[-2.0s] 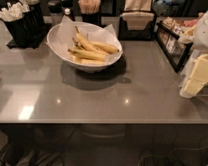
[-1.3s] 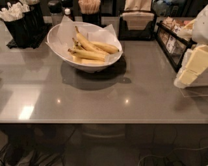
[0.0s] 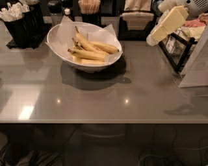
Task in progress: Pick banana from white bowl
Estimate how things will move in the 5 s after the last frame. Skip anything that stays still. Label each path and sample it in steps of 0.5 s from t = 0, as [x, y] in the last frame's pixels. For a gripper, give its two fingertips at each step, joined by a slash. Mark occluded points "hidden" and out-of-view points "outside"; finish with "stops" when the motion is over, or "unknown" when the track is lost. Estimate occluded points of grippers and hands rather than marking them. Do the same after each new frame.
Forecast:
robot gripper with yellow fingers: [150, 41]/[160, 8] [126, 37]/[138, 7] [117, 36]/[126, 8] [112, 37]/[122, 10] [103, 37]/[113, 15] [93, 38]/[103, 19] [84, 41]/[94, 25] [86, 44]/[95, 30] [89, 47]/[95, 35] [87, 47]/[94, 36] [84, 48]/[91, 36]

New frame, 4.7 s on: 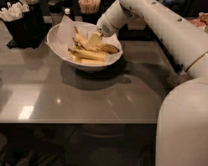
spotted yellow banana: [89, 45] [89, 45] [89, 45] [89, 45] [89, 45] [89, 45] [89, 45] [91, 44] [96, 39] [102, 33] [105, 28]
robot gripper with yellow fingers: [86, 48]/[93, 36] [84, 48]/[91, 37] [83, 48]/[90, 37] [82, 49]/[89, 37] [82, 49]/[89, 37] [82, 48]/[89, 39] [84, 48]/[89, 41] [88, 46]/[92, 40] [92, 38]/[96, 32] [96, 31]/[99, 24] [101, 23]/[105, 17]

